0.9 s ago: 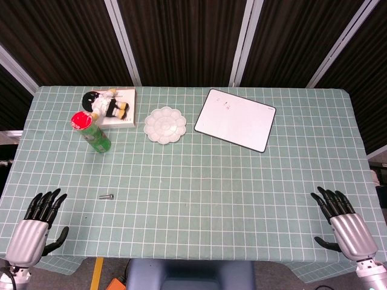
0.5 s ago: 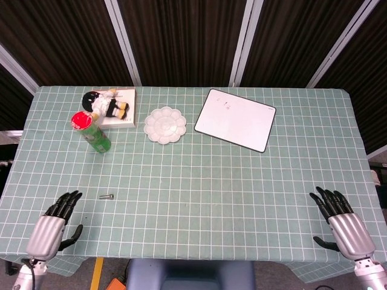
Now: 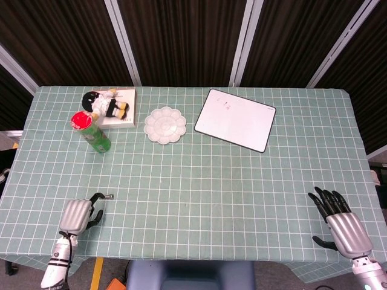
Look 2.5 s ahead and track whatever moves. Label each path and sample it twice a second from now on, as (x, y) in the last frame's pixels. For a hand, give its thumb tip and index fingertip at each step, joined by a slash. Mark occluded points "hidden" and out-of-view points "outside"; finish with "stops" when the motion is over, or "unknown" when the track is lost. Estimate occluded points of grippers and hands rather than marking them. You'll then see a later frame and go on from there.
left robot hand: (102, 211)/(104, 197) (100, 202)/(101, 192) (102, 201)/(102, 194) (102, 199)/(102, 195) (103, 197)/(103, 192) (108, 198)/(109, 186)

